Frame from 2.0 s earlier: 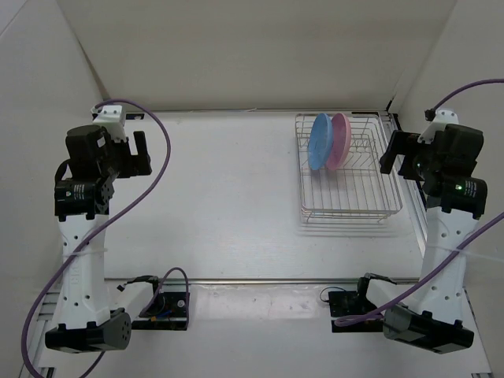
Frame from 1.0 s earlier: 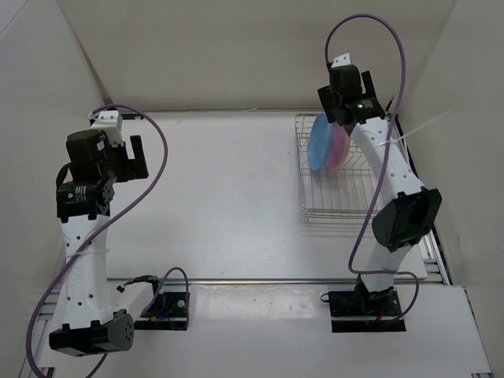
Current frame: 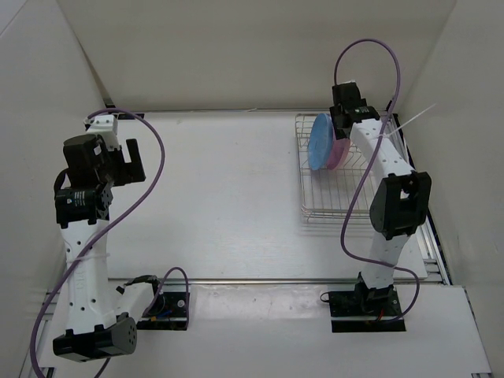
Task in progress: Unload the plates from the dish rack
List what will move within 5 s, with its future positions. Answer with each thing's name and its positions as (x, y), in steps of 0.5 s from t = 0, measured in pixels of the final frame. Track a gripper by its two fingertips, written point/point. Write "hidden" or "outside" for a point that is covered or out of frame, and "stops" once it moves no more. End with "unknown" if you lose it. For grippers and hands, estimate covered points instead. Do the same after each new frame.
pink plate: (339, 141) (338, 141) (338, 141) (339, 136) (342, 126) (371, 96) (324, 137) (304, 162) (305, 167) (307, 169) (295, 168)
robot's left gripper: (108, 168)/(140, 165) (108, 167)/(140, 164) (110, 167)/(141, 164) (111, 166)/(143, 164) (112, 166)/(143, 164) (127, 164)/(155, 163) (242, 137)/(258, 153) (271, 144)/(283, 160) (275, 147)/(276, 149) (280, 151)/(280, 151) (269, 152)/(269, 152)
robot's right gripper: (348, 134)/(365, 130) (347, 136)/(358, 132) (348, 131)/(356, 128) (353, 128)/(354, 128) (358, 115)/(359, 115) (389, 94)/(389, 94) (351, 122)/(352, 122) (327, 141)/(327, 140) (329, 143)/(329, 143) (331, 145)/(331, 145) (327, 149)/(335, 144)

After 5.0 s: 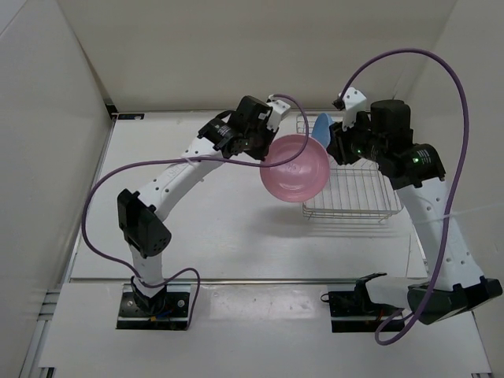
pink plate: (295, 168) (225, 144) (189, 147) (189, 144) (191, 150) stops
blue plate: (321, 141) (321, 141) (321, 141) (321, 141) (321, 141) (321, 141) (321, 141) (320, 141) (321, 140) (331, 125) (339, 120)
robot's left gripper: (267, 153)/(267, 153) (194, 139)/(194, 139) (162, 150)/(162, 150) (167, 157)/(167, 157) (166, 163)/(175, 157) (151, 152)/(172, 144) (127, 171)/(157, 170) (127, 176)/(157, 175) (131, 176)/(160, 175) (135, 176)/(163, 176) (162, 146)/(188, 150)
robot's right gripper: (327, 149)/(335, 144) (338, 145)/(355, 137) (346, 145)/(365, 138) (347, 147)/(366, 140) (345, 151)/(364, 144) (336, 140)/(355, 130) (323, 127)/(335, 119) (329, 127)/(333, 124) (336, 121)/(336, 121) (337, 109)/(337, 109) (367, 92)/(367, 92)

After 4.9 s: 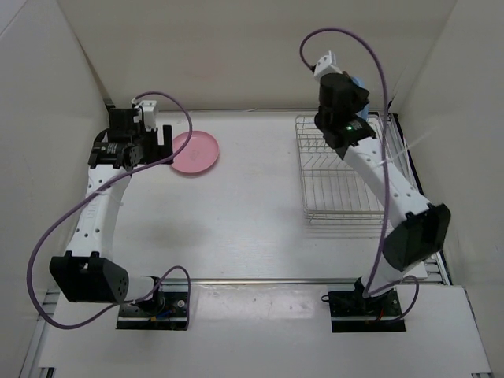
blue plate: (354, 102) (300, 165) (293, 175) (286, 175) (208, 133) (194, 139) (192, 141) (192, 142) (194, 144) (195, 146) (193, 149)
robot's left gripper: (146, 155)/(173, 156) (229, 147)/(249, 158) (256, 155)/(269, 165) (264, 161)/(265, 162) (189, 140)/(189, 140) (171, 149)/(171, 149) (171, 151)/(171, 151) (171, 153)/(171, 152) (173, 154)/(174, 153) (173, 156)/(175, 155) (170, 160)/(177, 156)
robot's right gripper: (366, 92)/(366, 92) (317, 138)/(317, 138) (309, 148)/(309, 148) (308, 150)/(313, 145) (334, 156)/(355, 145) (341, 160)/(364, 148) stops

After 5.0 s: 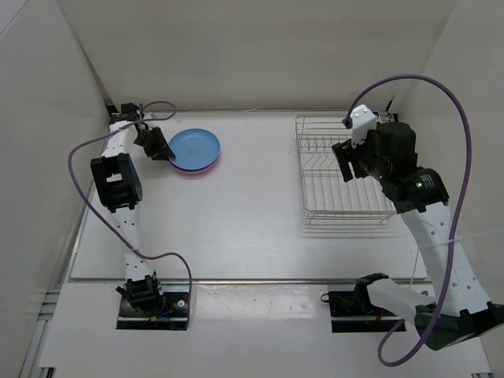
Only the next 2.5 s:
blue plate: (194, 149) (188, 153) (185, 152) stops
robot's left gripper: (171, 160)/(175, 157) (165, 163)/(182, 152) (159, 156)/(176, 146) (156, 163)/(174, 153) (137, 163)/(158, 154) (89, 188)/(117, 179)
robot's right gripper: (340, 162)/(363, 149) (340, 168)/(363, 155) (341, 167)/(365, 156) (340, 166)/(365, 154) (360, 166)/(392, 158) (408, 188)/(440, 199)

